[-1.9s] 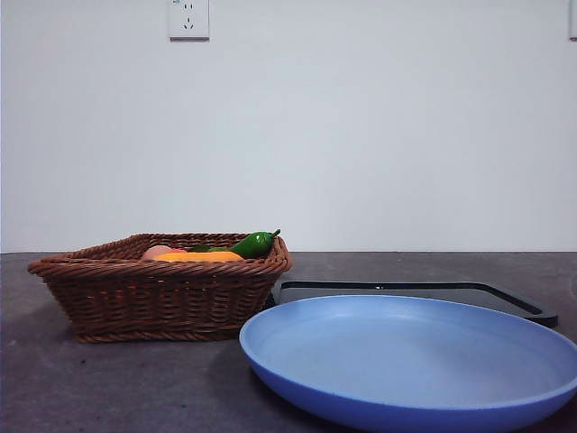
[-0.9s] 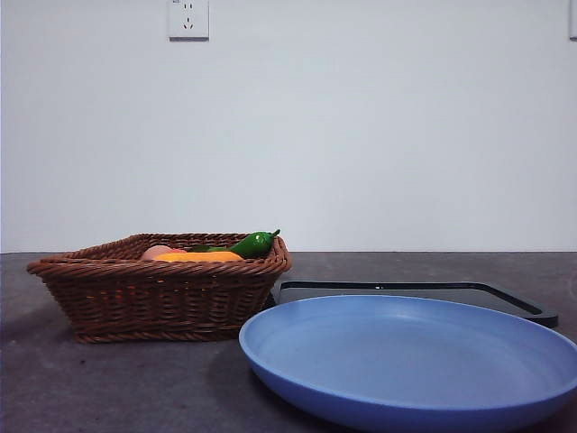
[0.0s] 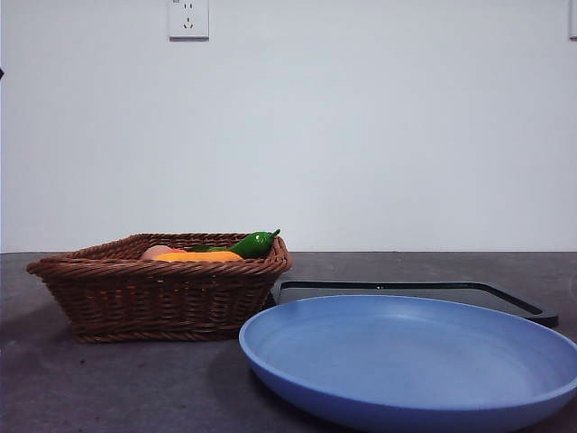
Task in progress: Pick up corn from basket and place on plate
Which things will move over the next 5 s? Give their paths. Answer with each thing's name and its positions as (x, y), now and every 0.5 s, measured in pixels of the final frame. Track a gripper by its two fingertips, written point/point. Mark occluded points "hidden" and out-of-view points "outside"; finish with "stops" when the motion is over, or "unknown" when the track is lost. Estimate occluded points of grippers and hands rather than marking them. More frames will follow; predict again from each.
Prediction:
blue plate: (410, 363) (410, 363) (410, 363) (421, 359) (473, 205) (478, 133) (479, 130) (479, 157) (418, 207) (405, 222) (402, 217)
orange-yellow corn cob: (198, 267) (198, 267) (198, 267) (198, 267) (198, 267) (198, 267) (198, 267) (200, 217) (277, 127) (348, 182) (365, 193)
left gripper: outside (5, 71)/(0, 126) (5, 71)/(0, 126) (17, 75)/(0, 132) (148, 123)/(94, 159) (214, 235)/(160, 239) (215, 282)/(167, 274) (220, 234)/(174, 224) (308, 135)/(261, 150) (383, 191)/(323, 202) (397, 150)/(342, 177)
right gripper: outside (515, 251)/(564, 277) (493, 331)/(528, 336) (518, 336)/(539, 339) outside outside outside outside (497, 208)/(512, 215) (495, 212)/(511, 217) (491, 210)/(506, 216)

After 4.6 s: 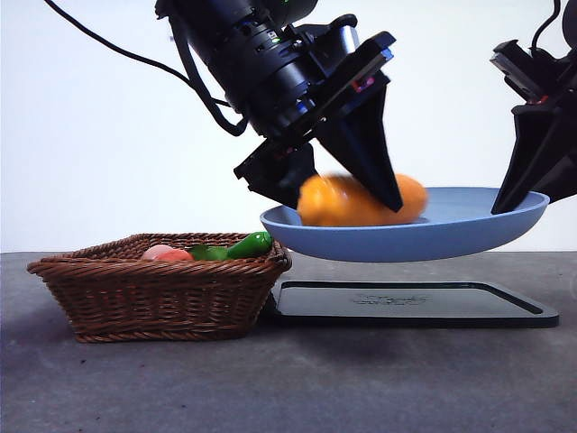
blue plate: (405, 224) (402, 215) (419, 243) (411, 267) (406, 286) stops
orange-yellow corn cob: (362, 201) (367, 192) (410, 228) (402, 256) (397, 276) stops
left gripper: (398, 210)/(335, 219) (396, 132)/(343, 163) (359, 0)/(309, 5) outside outside outside outside (270, 50)/(261, 61) (279, 79)/(270, 90) (154, 37)/(148, 47) outside
right gripper: (495, 213)/(511, 217) (490, 210)/(505, 216) (501, 236)/(513, 243) (488, 264)/(501, 269) (480, 264)/(497, 271) (488, 144)/(517, 165) (496, 25)/(526, 53) outside (562, 74)/(573, 87) stops

